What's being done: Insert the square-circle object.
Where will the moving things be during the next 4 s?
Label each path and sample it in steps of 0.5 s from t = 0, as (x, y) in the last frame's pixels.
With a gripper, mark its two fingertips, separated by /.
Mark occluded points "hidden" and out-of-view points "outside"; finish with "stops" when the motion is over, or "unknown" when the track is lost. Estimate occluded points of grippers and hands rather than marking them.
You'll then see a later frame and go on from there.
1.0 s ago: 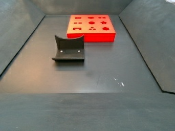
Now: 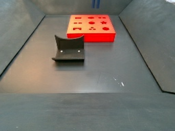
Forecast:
blue two-pronged square-circle peg: (96, 1) (101, 5) (103, 5) (104, 7) (103, 8) (104, 9) (104, 10) (104, 13) (103, 14)
robot gripper: outside (97, 1)/(106, 1) (99, 1)/(109, 1) (100, 3)/(109, 3) (99, 5)/(109, 5) (100, 5)/(109, 5) (100, 7)/(109, 7) (100, 10)/(108, 10) (99, 12)/(108, 12)

